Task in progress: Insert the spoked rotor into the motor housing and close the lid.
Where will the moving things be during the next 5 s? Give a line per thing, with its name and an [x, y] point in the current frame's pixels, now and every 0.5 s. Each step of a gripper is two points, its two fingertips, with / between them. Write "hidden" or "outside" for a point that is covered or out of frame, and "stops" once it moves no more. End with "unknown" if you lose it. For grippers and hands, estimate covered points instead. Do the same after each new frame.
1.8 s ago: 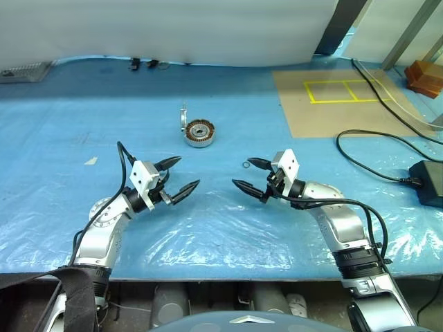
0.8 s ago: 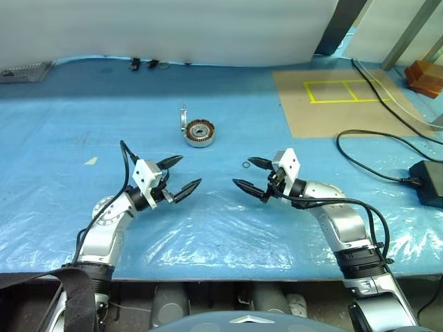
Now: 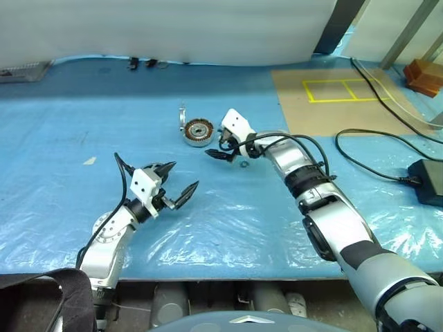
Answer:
motor housing with copper coils: [199, 133] [199, 133] [199, 133] [206, 131] [208, 130] [207, 135] [205, 135] [205, 136] [206, 138] stops
round metal lid: [183, 118] [183, 118] [183, 118] [191, 112] [194, 119] [192, 115] [196, 114] stops
left gripper: [176, 162]/[199, 181] [166, 165]/[194, 182] [157, 168]/[190, 183] [159, 168]/[191, 183] [165, 164]/[193, 180] [170, 164]/[196, 179] [171, 164]/[197, 180] [171, 166]/[197, 182] [172, 168]/[197, 184] stops
right gripper: [217, 131]/[205, 151] [213, 131]/[201, 149] [210, 129]/[199, 146] [211, 128]/[204, 144] [211, 129]/[206, 143] [208, 132]/[200, 145] [206, 129]/[195, 141] [207, 131]/[196, 143] [208, 134]/[197, 147] [209, 138]/[199, 151] [210, 137]/[199, 152]

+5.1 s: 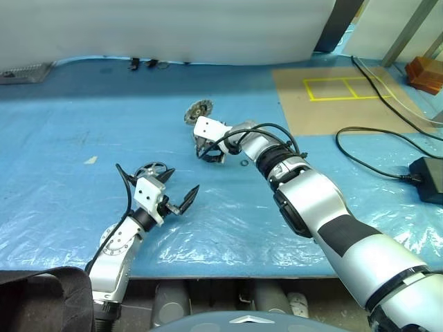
motor housing with copper coils: [208, 140] [209, 140] [199, 150] [201, 156] [204, 169] stops
round metal lid: [198, 112] [204, 116] [190, 124] [194, 131] [197, 143] stops
small black washer: [244, 164] [244, 164] [244, 164] [244, 164] hidden hidden [244, 164] [244, 164] [242, 163] [231, 160] [220, 157]
left gripper: [175, 169]/[199, 185] [176, 169]/[201, 185] [179, 165]/[203, 183] [178, 166]/[201, 185] [179, 167]/[201, 187] [183, 167]/[204, 187] [188, 164]/[208, 186] [188, 165]/[209, 187] [189, 166]/[209, 187] [187, 166]/[207, 187] [185, 165]/[205, 187]
right gripper: [210, 137]/[199, 151] [209, 137]/[204, 149] [199, 147]/[197, 160] [201, 154]/[198, 167] [204, 166]/[199, 180] [210, 148]/[198, 172] [261, 151]/[243, 163] [255, 155]/[238, 169] [248, 157]/[234, 171] [234, 155]/[226, 166] [220, 153]/[217, 161]

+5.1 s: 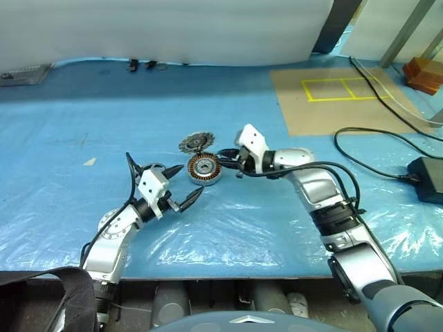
small black washer: [217, 156] [204, 165] stops
right gripper: [217, 153]/[215, 160] [205, 162]/[204, 166] [203, 163]/[203, 167] [203, 163]/[203, 167] [202, 164]/[202, 167] [201, 164]/[201, 167] [201, 164]/[201, 167] [205, 163]/[204, 167] [203, 163]/[203, 167] [201, 163]/[201, 167] [199, 158]/[198, 164]

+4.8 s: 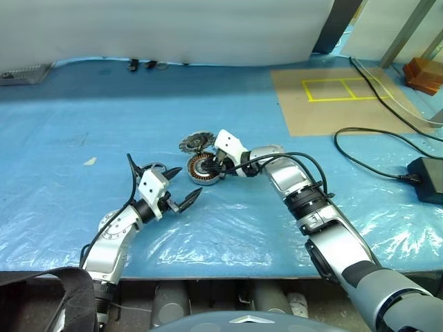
left gripper: [182, 167]/[203, 187] [181, 172]/[201, 192] [181, 173]/[201, 193] [182, 173]/[202, 193] [182, 173]/[202, 192] [182, 170]/[202, 190] [180, 163]/[199, 181] [170, 154]/[186, 171] [161, 156]/[172, 172] [151, 158]/[158, 173] [150, 165]/[155, 178]
right gripper: [201, 163]/[201, 167] [197, 151]/[192, 160] [198, 158]/[197, 163] [197, 164]/[197, 167] [198, 165]/[198, 168] [199, 162]/[199, 166] [203, 163]/[203, 166] [216, 163]/[216, 165] [222, 164]/[222, 167] [228, 166]/[228, 169] [230, 166]/[230, 169]

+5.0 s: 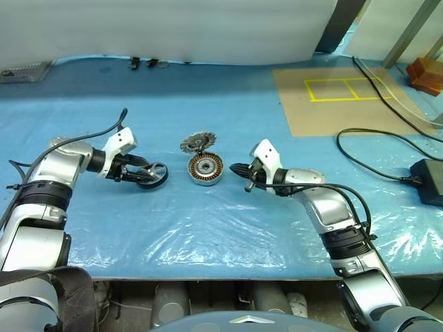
spoked rotor: [151, 176] [150, 176] [153, 172] [185, 170] [200, 167] [203, 164] [210, 166] stops
left gripper: [150, 165]/[155, 178] [150, 167]/[155, 181] [155, 168]/[156, 174] [186, 167]/[186, 172] [199, 163]/[200, 170] [202, 158]/[203, 167] [202, 154]/[206, 169] [206, 145]/[208, 153] [210, 143]/[210, 147] [211, 151]/[211, 155] [209, 158]/[209, 161]
right gripper: [230, 166]/[230, 169] [230, 166]/[230, 169] [230, 166]/[230, 169] [245, 168]/[245, 171] [252, 169]/[252, 172] stops

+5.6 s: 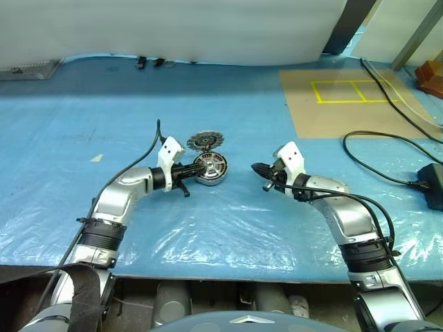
round metal lid: [206, 140] [206, 140] [206, 140] [206, 140] [207, 140] [209, 145] [211, 153] [213, 162] [210, 163] [208, 163] [206, 163]
left gripper: [206, 165]/[206, 169] [204, 162]/[204, 165] [209, 162]/[209, 166] [194, 159]/[194, 162] [186, 128]/[186, 131] [201, 124]/[201, 127] [208, 136]/[208, 139] [216, 148]/[216, 151] [202, 153]/[203, 155] [192, 158]/[192, 160] [183, 163]/[184, 165]
right gripper: [251, 165]/[251, 167] [245, 164]/[244, 166] [240, 167]/[239, 169] [239, 167]/[239, 170] [240, 169]/[240, 172] [239, 165]/[238, 168] [238, 157]/[235, 160] [236, 148]/[232, 152] [227, 146]/[218, 156] [217, 148]/[207, 163] [209, 151]/[199, 169]

